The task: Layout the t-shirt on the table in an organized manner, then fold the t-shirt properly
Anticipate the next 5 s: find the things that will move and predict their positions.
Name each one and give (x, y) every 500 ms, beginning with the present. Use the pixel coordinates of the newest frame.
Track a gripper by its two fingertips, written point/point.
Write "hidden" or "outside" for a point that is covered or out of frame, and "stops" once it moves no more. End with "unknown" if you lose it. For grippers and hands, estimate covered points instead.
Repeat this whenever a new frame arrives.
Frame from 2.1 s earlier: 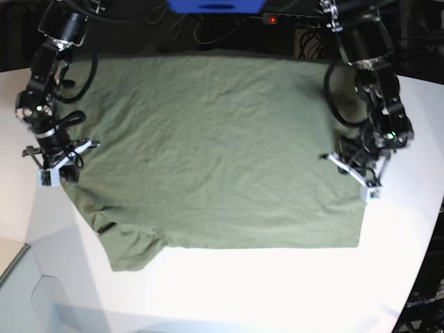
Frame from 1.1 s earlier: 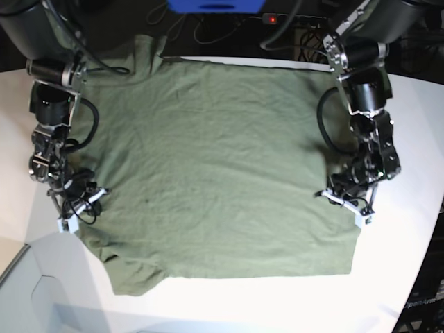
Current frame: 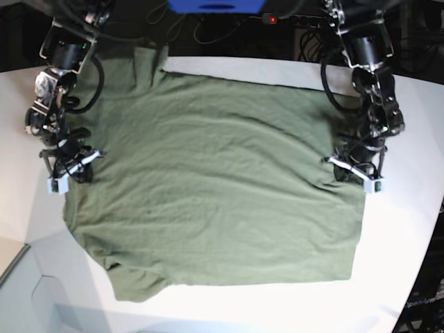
robot's left gripper: (336, 172)/(336, 172) (339, 171)/(339, 171) (365, 179)/(365, 179) (385, 123)/(363, 123) (379, 96)/(353, 97) (385, 95)/(360, 97) (382, 100)/(358, 103) (378, 104)/(362, 106) (372, 108)/(370, 108) stops
robot's right gripper: (90, 178)/(89, 178) (90, 199)/(90, 199) (65, 192)/(64, 192) (78, 135)/(60, 137) (88, 110)/(63, 113) (85, 105)/(60, 107) (83, 103)/(59, 104) (84, 99)/(59, 100) (84, 98)/(59, 99) (99, 88)/(75, 88) (108, 80)/(85, 80)

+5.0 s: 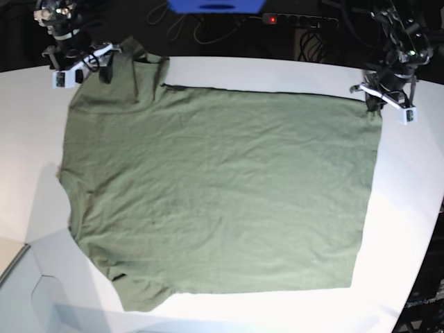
green t-shirt: (208, 185) (208, 185) (210, 187) (211, 199) (212, 211) (212, 216) stops
robot's left gripper: (371, 110)/(369, 110) (371, 110)/(369, 110) (378, 128)/(377, 128) (383, 158)/(382, 158) (383, 168)/(382, 168) (379, 180)/(378, 181) (370, 192)/(369, 192) (371, 191)/(370, 191) (383, 189)/(374, 192) (394, 169)/(383, 173) (391, 167)/(378, 172)
robot's right gripper: (108, 80)/(85, 80) (97, 78)/(96, 78) (86, 107)/(85, 107) (80, 145)/(79, 145) (75, 174)/(75, 174) (78, 188)/(78, 188) (78, 191)/(78, 191) (85, 193)/(84, 193) (90, 195)/(75, 195) (82, 162)/(66, 162) (85, 155)/(69, 155)

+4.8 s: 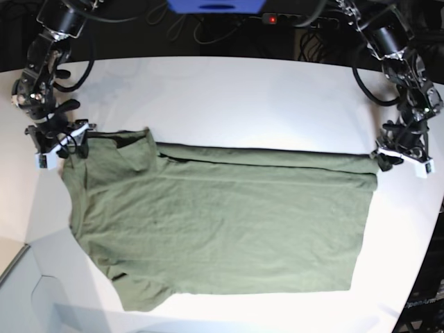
green t-shirt: (212, 218) (212, 218) (212, 218) (212, 218) (212, 218) (212, 218) (212, 218) (212, 218) (212, 218) (211, 203) (211, 194)
robot's left gripper: (392, 167)/(381, 171) (386, 169)/(369, 174) (381, 169)/(365, 175) (378, 169)/(367, 174) (373, 168)/(372, 169) (374, 168)/(373, 169) (374, 168)/(373, 169) (374, 168)/(373, 169) (374, 168)/(373, 169) (375, 165)/(373, 165) (383, 147)/(382, 148)
robot's right gripper: (85, 159)/(69, 158) (85, 156)/(69, 155) (84, 157)/(68, 157) (84, 158)/(67, 157) (84, 157)/(67, 157) (72, 151)/(51, 148) (74, 152)/(54, 148) (88, 151)/(67, 148) (80, 148)/(73, 148) (70, 135)/(69, 135) (59, 120)/(58, 120)

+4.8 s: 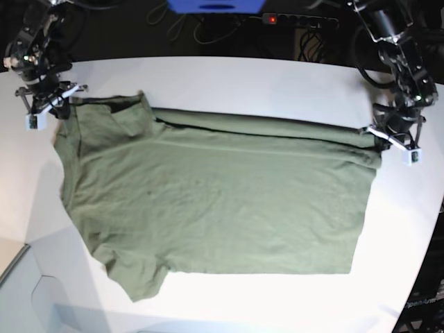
green t-shirt: (210, 192) (213, 196) (215, 200) (215, 203) (215, 190) (215, 174) (218, 162) (222, 154) stops
robot's left gripper: (379, 150)/(378, 151) (391, 163)/(390, 163) (397, 208)/(396, 208) (391, 203)/(390, 203) (386, 168)/(385, 168) (387, 132)/(385, 132) (392, 111)/(390, 111) (394, 101)/(393, 101) (389, 103)/(388, 103) (389, 103)/(388, 103) (396, 103)/(382, 103)
robot's right gripper: (65, 119)/(63, 119) (53, 139)/(51, 139) (59, 184)/(57, 184) (58, 189)/(56, 189) (59, 153)/(57, 153) (68, 101)/(66, 102) (71, 88)/(69, 88) (74, 83)/(72, 83) (80, 76)/(78, 76) (80, 75)/(78, 76) (86, 71)/(71, 73)

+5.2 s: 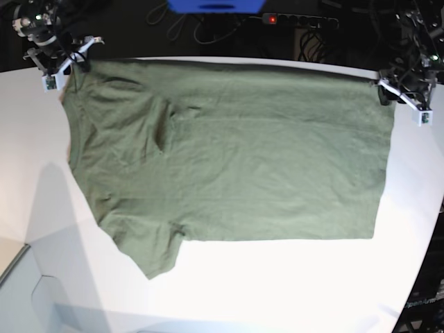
robot's left gripper: (396, 103)/(381, 104) (414, 107)/(400, 109) (422, 123)/(405, 125) (431, 142)/(402, 146) (426, 160)/(400, 168) (411, 195)/(383, 200) (390, 219)/(363, 222) (393, 213)/(367, 217) (386, 219)/(360, 224) (391, 211)/(365, 220) (385, 211)/(359, 220)
robot's right gripper: (86, 71)/(70, 73) (78, 77)/(63, 78) (72, 103)/(52, 104) (68, 130)/(47, 130) (84, 169)/(62, 170) (94, 216)/(69, 216) (103, 225)/(80, 223) (109, 221)/(87, 218) (101, 215)/(100, 215) stops

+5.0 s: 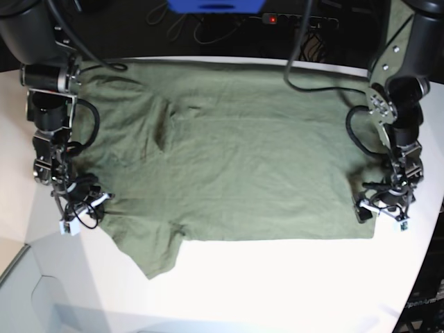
green t-shirt: (222, 153) (222, 153) (222, 153) (221, 153) (222, 144) (223, 137) (222, 128) (225, 117) (225, 112) stops
robot's left gripper: (385, 211)/(359, 220) (369, 214)/(362, 216) (366, 216)/(365, 216) (367, 217)/(366, 217) (376, 210)/(375, 210) (386, 202)/(385, 202) (387, 177)/(386, 177) (401, 163)/(400, 163) (398, 146)/(397, 147) (389, 129)/(388, 129) (389, 133)/(388, 134)
robot's right gripper: (101, 215)/(100, 215) (101, 215)/(100, 215) (101, 216)/(100, 216) (91, 224)/(90, 224) (78, 216)/(77, 216) (73, 202)/(72, 202) (81, 173)/(80, 173) (78, 154)/(76, 154) (75, 143)/(74, 143) (84, 128)/(83, 129) (87, 116)/(86, 116)

